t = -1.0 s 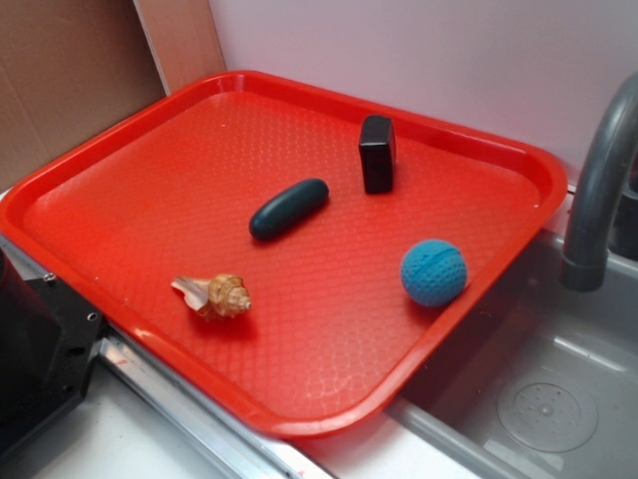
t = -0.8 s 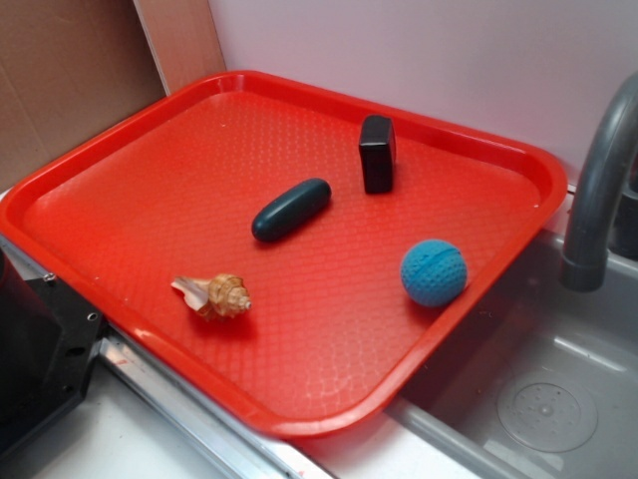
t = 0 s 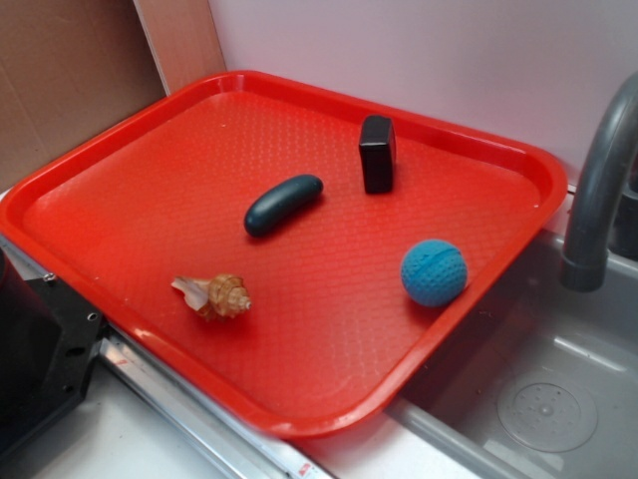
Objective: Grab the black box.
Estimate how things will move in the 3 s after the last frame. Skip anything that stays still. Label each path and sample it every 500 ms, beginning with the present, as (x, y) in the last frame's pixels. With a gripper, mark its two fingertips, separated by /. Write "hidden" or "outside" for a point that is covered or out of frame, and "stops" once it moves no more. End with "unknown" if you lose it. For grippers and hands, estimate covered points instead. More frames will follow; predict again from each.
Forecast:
black box: (377, 154) (377, 154) (377, 154) (377, 154) (363, 137) (303, 78) (210, 2)
robot's right gripper: outside outside (293, 69)/(374, 54) (332, 145)/(407, 139) (353, 178)/(415, 175) (290, 108)/(338, 107) outside

